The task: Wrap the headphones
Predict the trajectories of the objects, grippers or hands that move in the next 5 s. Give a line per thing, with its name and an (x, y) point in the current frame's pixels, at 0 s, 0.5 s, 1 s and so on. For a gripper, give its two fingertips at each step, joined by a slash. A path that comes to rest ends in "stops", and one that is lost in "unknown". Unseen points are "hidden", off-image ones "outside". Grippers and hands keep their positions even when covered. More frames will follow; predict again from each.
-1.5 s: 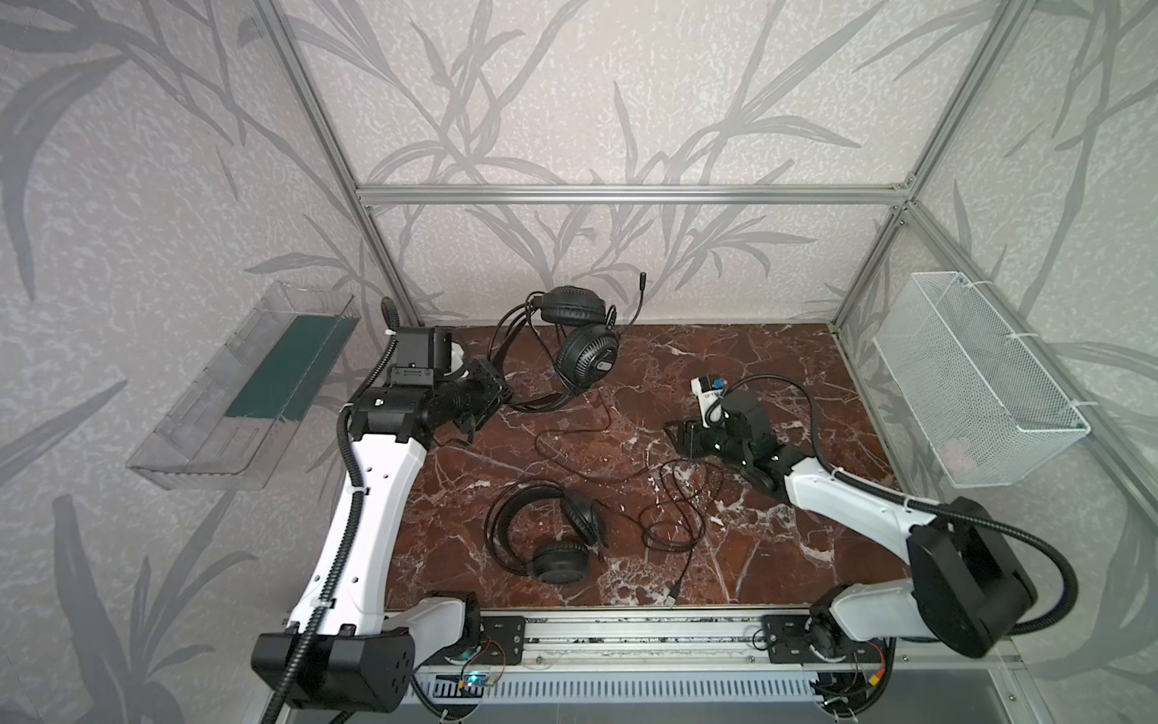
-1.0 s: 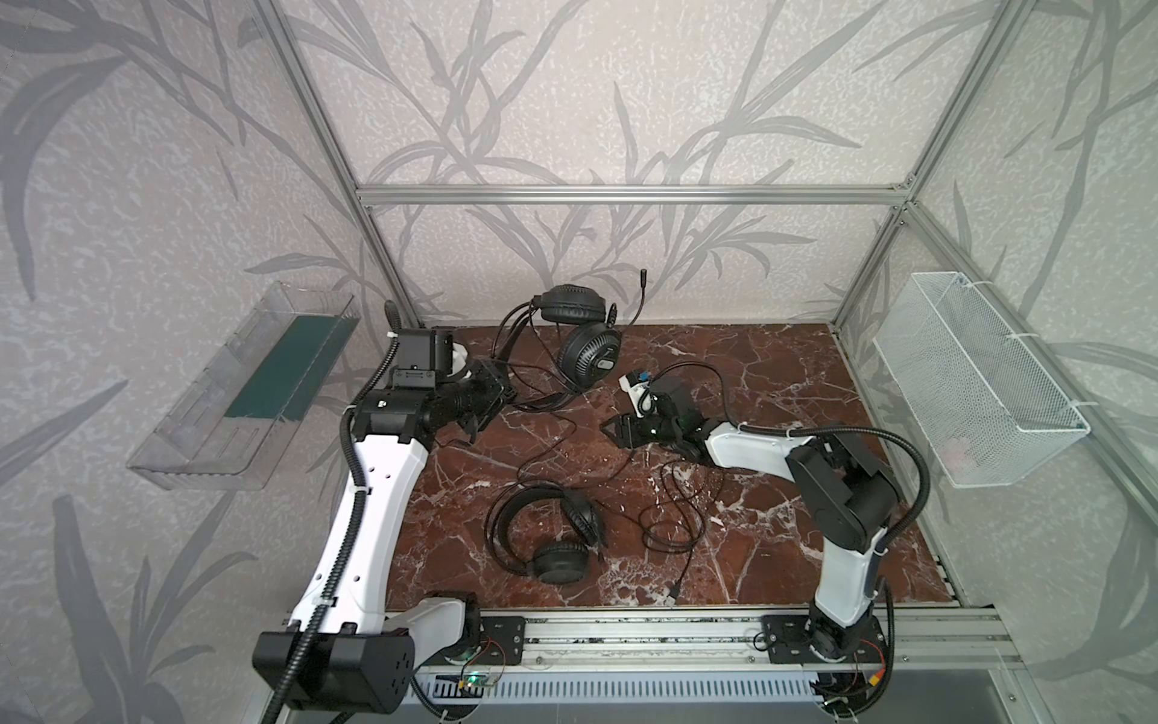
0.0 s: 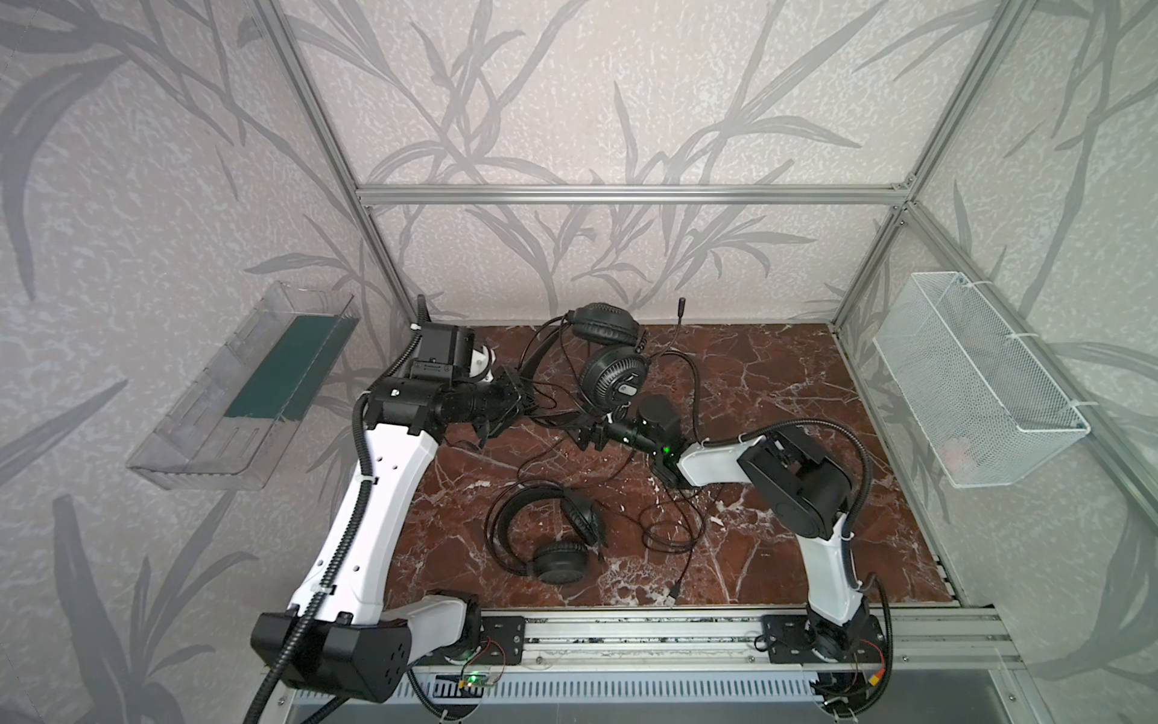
black headset with boom microphone: (586, 364) (597, 371) (608, 378) (622, 409) (622, 424) (617, 406) (611, 389) (608, 373) (607, 357) stops
left gripper: (528, 393)/(525, 404) (538, 398)/(536, 409) (548, 404)/(546, 414) (561, 413)/(561, 424) (557, 424)/(557, 434) (548, 404)/(548, 415) (539, 384)/(539, 395) (540, 374)/(539, 385) (543, 367)/(542, 378) stops
right gripper: (554, 418)/(574, 438) (560, 397)/(576, 417) (566, 376)/(579, 396) (603, 335)/(610, 349) (615, 326)/(624, 344) (627, 346)/(634, 361) (640, 365)/(644, 378) (626, 383)/(631, 395) (605, 400)/(612, 412) (600, 414)/(608, 425) (600, 429)/(605, 440)

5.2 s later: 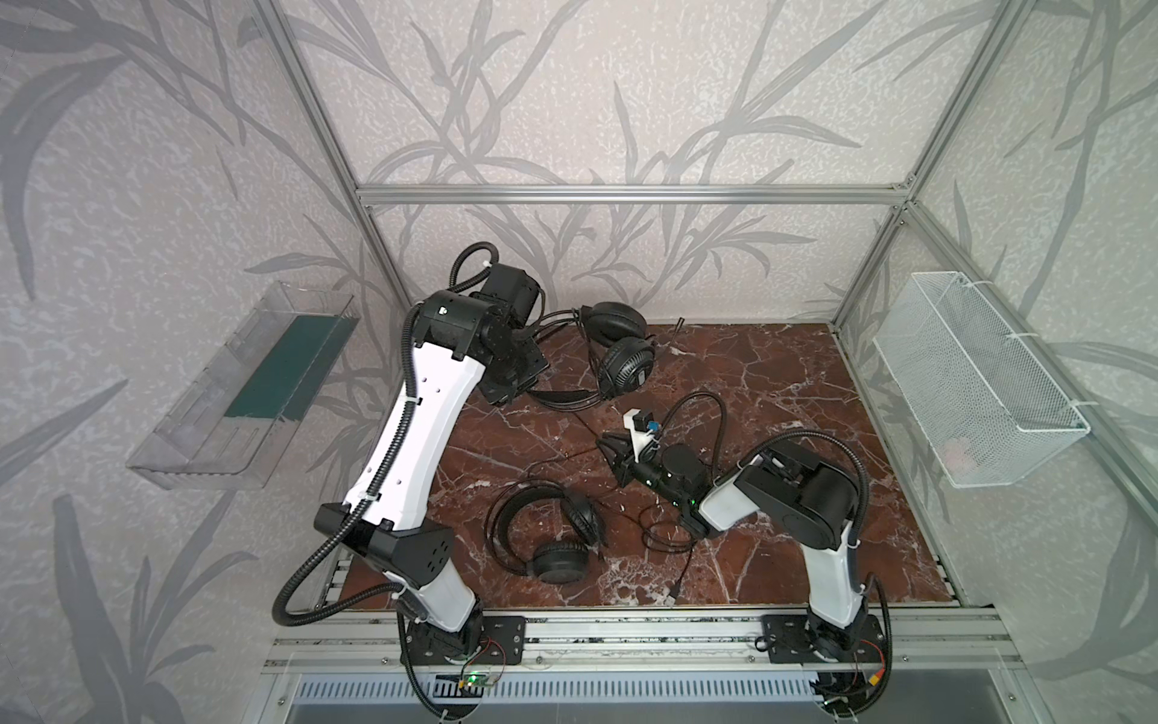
black headset with boom microphone: (595, 355) (603, 344) (628, 332) (644, 326) (642, 324) (626, 325) (595, 317) (563, 309) (564, 343) (579, 386) (587, 412)
left gripper: (545, 360)/(543, 371) (546, 357)/(544, 368) (562, 350)/(560, 362) (573, 346)/(571, 358) (572, 344)/(570, 357) (566, 339)/(563, 350) (544, 334)/(540, 345) (513, 334)/(510, 345) (517, 354)/(514, 365) (536, 380)/(534, 391) (545, 401)/(543, 412)
right gripper: (599, 438)/(601, 449) (594, 422)/(601, 439) (588, 411)/(596, 428) (588, 401)/(597, 419) (595, 407)/(604, 424) (596, 431)/(605, 446) (591, 462)/(601, 474) (596, 498)/(603, 509) (613, 504)/(620, 513) (648, 500)/(653, 507) (647, 478)/(653, 485)

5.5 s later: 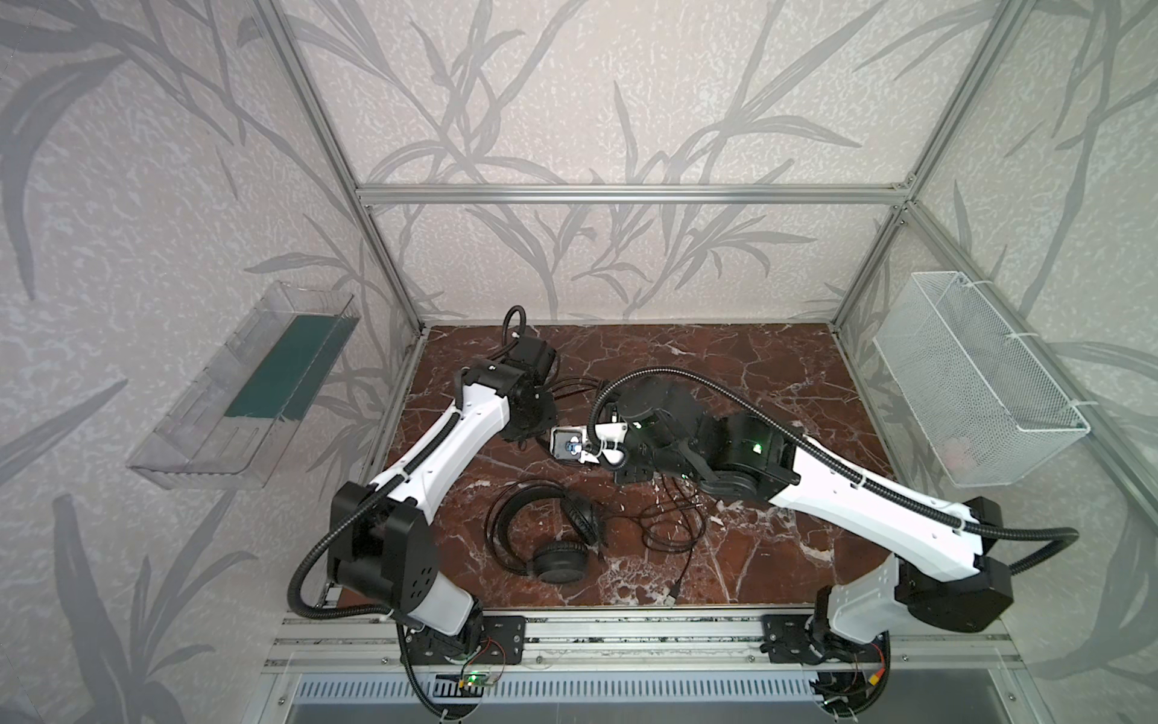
black headset with boom microphone: (597, 425) (603, 443) (599, 442) (608, 458) (610, 464) (618, 473) (624, 478) (625, 477) (623, 476) (629, 490) (635, 498)
left gripper: (552, 414)/(550, 425) (546, 436)/(545, 447) (539, 436)/(539, 447) (545, 449)/(545, 460) (545, 453)/(545, 464) (552, 457)/(552, 468) (558, 460)/(558, 471) (559, 459)/(559, 470) (558, 459)/(557, 470) (564, 467)/(563, 478) (569, 472)/(567, 483)
right gripper: (612, 474)/(619, 480) (619, 436)/(624, 443) (640, 429)/(644, 436) (640, 414)/(644, 422) (646, 421)/(650, 428) (643, 409)/(646, 416) (639, 403)/(643, 411) (644, 407)/(648, 414) (655, 415)/(659, 422) (656, 412)/(659, 419) (650, 408)/(652, 415)

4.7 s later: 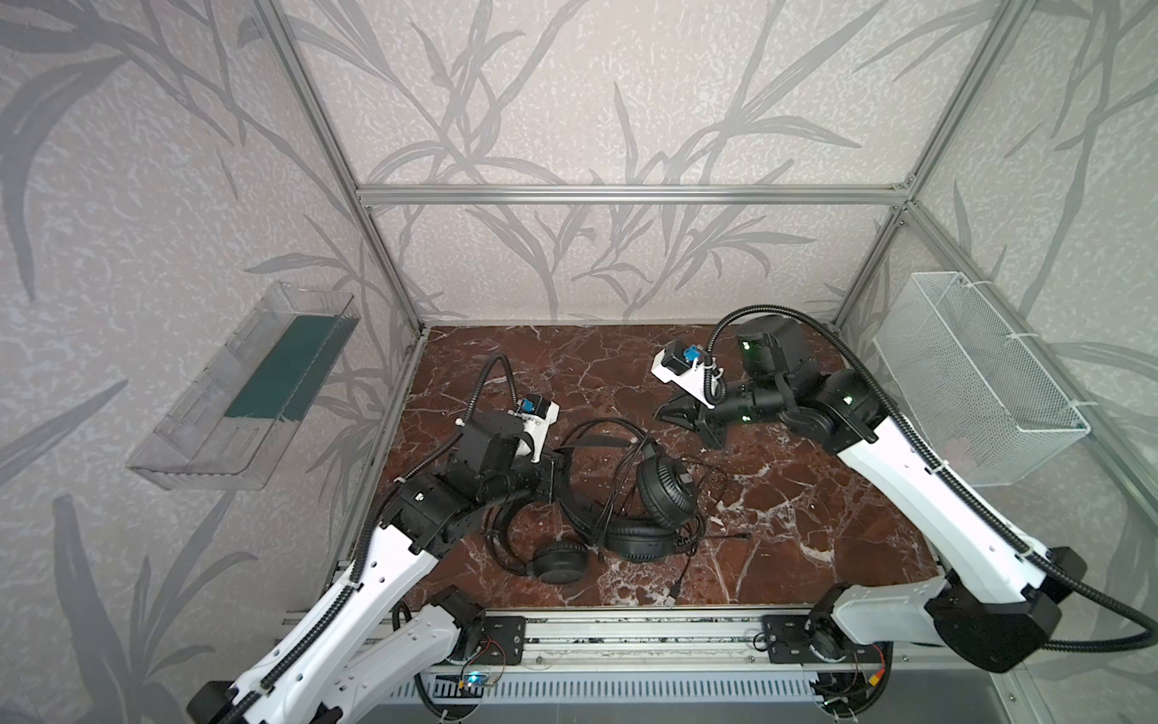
black headset with boom microphone: (631, 496) (637, 500) (636, 505) (624, 500) (610, 493) (601, 488) (593, 481) (597, 480) (609, 466) (626, 447) (624, 419)
left gripper: (566, 471)/(565, 481) (570, 472)/(568, 483) (568, 474)/(566, 485) (558, 473)/(556, 484) (546, 471)/(544, 481) (538, 467)/(536, 478) (530, 462)/(528, 472) (528, 456)/(526, 468) (536, 442)/(535, 455) (550, 426)/(550, 438) (551, 408)/(552, 421)
right gripper: (657, 411)/(659, 418) (646, 405)/(648, 413) (641, 409)/(645, 416) (649, 400)/(654, 408) (660, 395)/(665, 404) (676, 390)/(679, 401) (695, 380)/(698, 393) (689, 388)/(696, 403) (676, 411)/(685, 429) (680, 437)/(684, 452) (657, 457)/(665, 476)

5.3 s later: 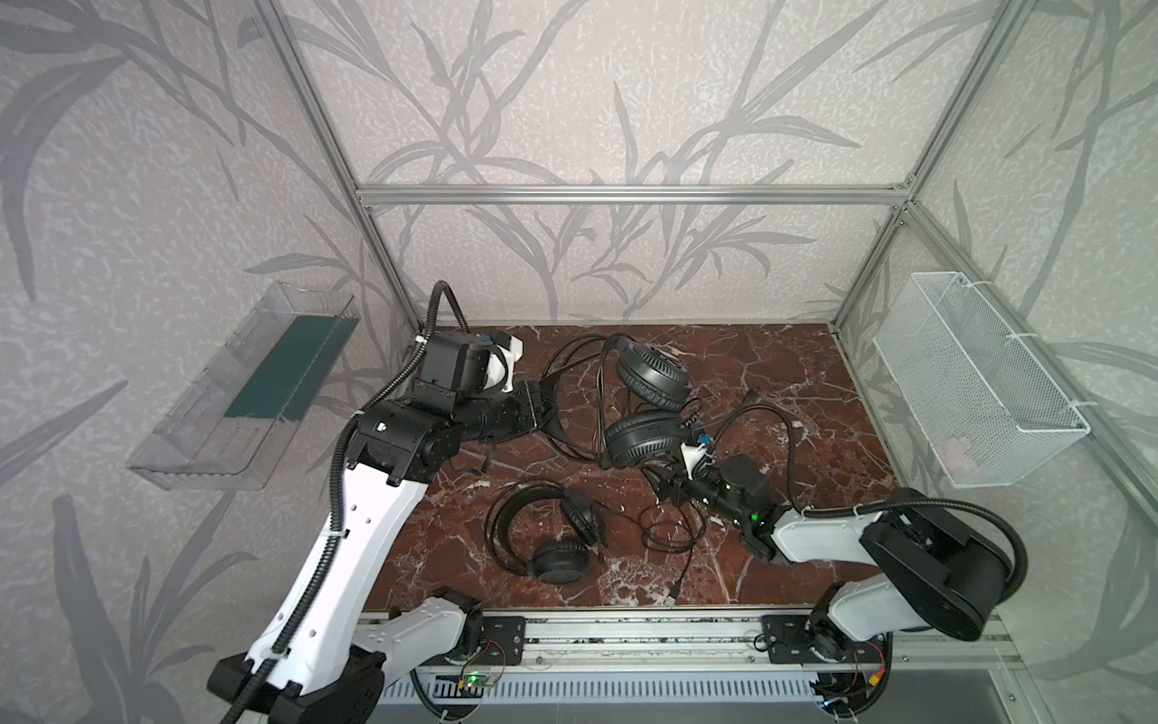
black headset with boom microphone: (622, 402) (621, 398) (615, 396) (610, 391) (610, 391) (589, 375) (562, 355) (544, 348) (541, 374) (564, 416) (579, 460)
left gripper: (552, 398)/(554, 411) (552, 398)/(554, 411) (546, 398)/(548, 411) (541, 395)/(543, 407) (541, 395)/(543, 407) (528, 393)/(528, 405) (511, 390)/(509, 401) (502, 395)/(498, 405) (493, 404)/(490, 414) (514, 417)/(512, 428) (530, 449)/(528, 460)
right gripper: (644, 469)/(653, 491) (637, 463)/(642, 476) (633, 458)/(640, 476) (626, 451)/(636, 470) (624, 453)/(631, 469) (617, 471)/(624, 485) (608, 494)/(615, 504) (598, 513)/(605, 522) (607, 524)/(615, 531) (625, 524)/(632, 531) (619, 510)/(626, 516)

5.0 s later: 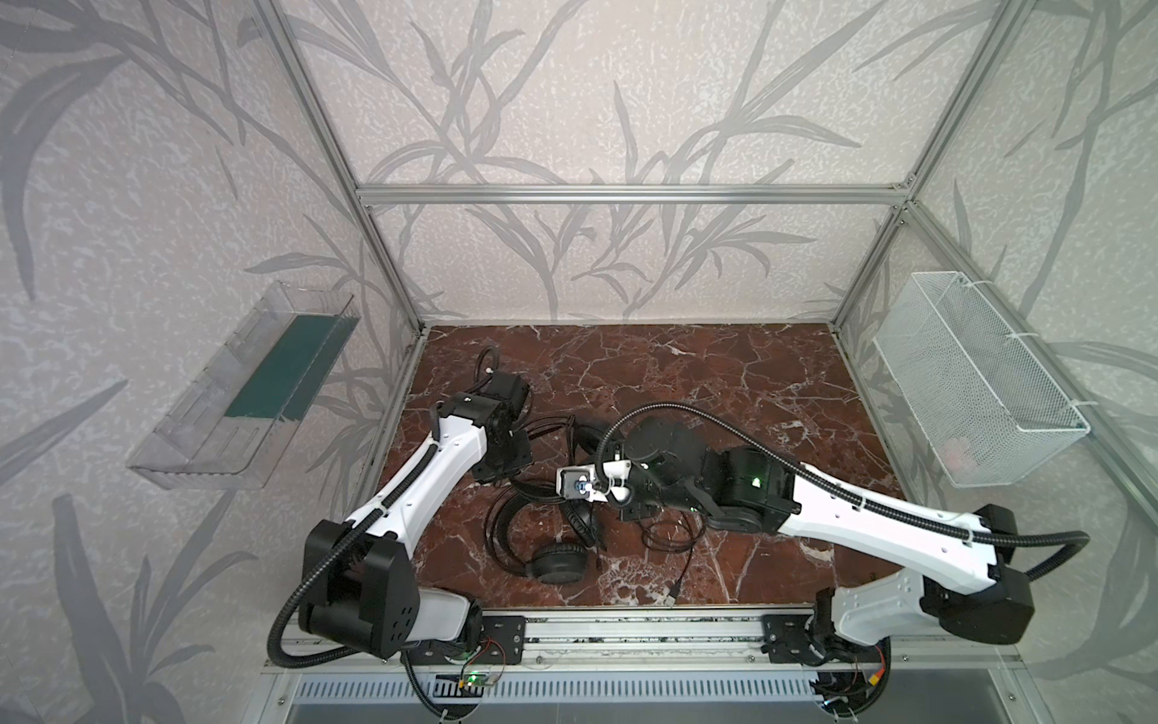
black headset with boom microphone: (579, 460) (586, 460) (599, 458) (600, 460) (602, 462) (603, 460) (599, 453) (599, 440) (604, 441) (616, 447) (622, 447)
left gripper: (530, 449)/(528, 460) (539, 447)/(537, 458) (545, 447)/(543, 458) (545, 447)/(543, 458) (545, 447)/(543, 458) (545, 442)/(543, 453) (539, 434)/(537, 445) (536, 422)/(536, 433) (537, 420)/(537, 431) (544, 420)/(542, 431) (550, 417)/(548, 427)
right gripper: (619, 510)/(626, 516) (588, 496)/(595, 501) (595, 434)/(603, 440) (602, 423)/(608, 428) (608, 411)/(614, 416) (615, 405)/(621, 411) (628, 400)/(635, 411) (630, 376)/(648, 402) (643, 375)/(662, 402) (664, 384)/(679, 416) (664, 387)/(685, 421)

